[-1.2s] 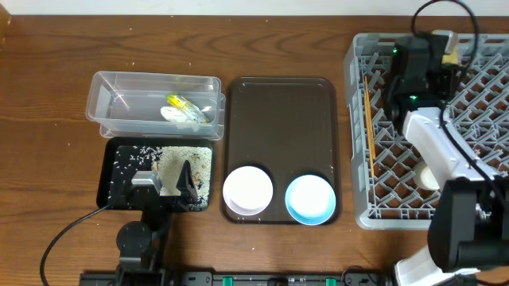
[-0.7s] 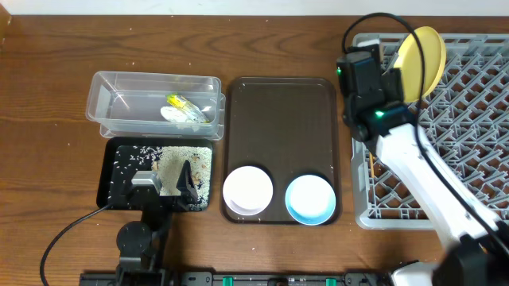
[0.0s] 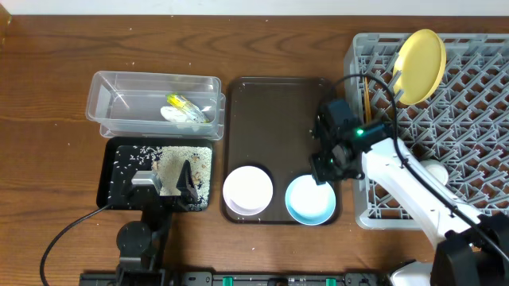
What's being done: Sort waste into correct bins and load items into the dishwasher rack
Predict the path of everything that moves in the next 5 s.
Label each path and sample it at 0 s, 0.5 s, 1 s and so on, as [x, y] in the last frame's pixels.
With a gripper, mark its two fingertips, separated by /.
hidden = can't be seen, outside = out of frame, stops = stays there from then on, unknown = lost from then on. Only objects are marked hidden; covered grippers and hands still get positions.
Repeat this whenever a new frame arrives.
light blue bowl: [310, 199] [350, 147] [390, 96] [481, 97] [495, 114] [477, 126] [453, 135] [446, 138] hidden hidden hidden
pale pink bowl: [247, 191] [247, 191] [247, 191] [247, 191] [247, 191] [247, 191] [247, 191] [247, 191] [297, 165] [364, 130] [431, 95]
robot's right gripper: [314, 177]/[332, 173] [327, 188]/[327, 188] [426, 105]/[426, 105] outside [506, 124]/[507, 124] [492, 120]/[492, 120] [451, 113]/[467, 113] [385, 102]/[405, 101] [255, 172]/[272, 165] [278, 184]/[278, 184] [443, 109]/[443, 109]

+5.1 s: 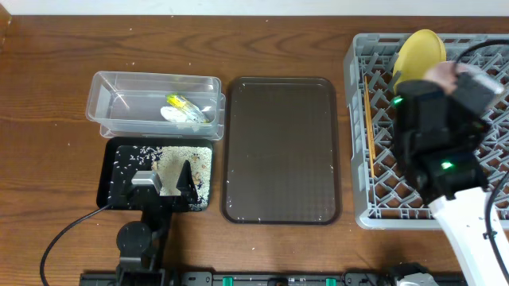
pale pink bowl: [449, 86] hidden hidden [484, 114] [467, 115] stops
robot's right gripper: [490, 108]/[490, 108] outside outside [487, 108]/outside [419, 100]/[456, 93] [288, 158]/[323, 127] [301, 198]/[332, 157] [339, 168]/[382, 145] [351, 174]/[391, 158] stops

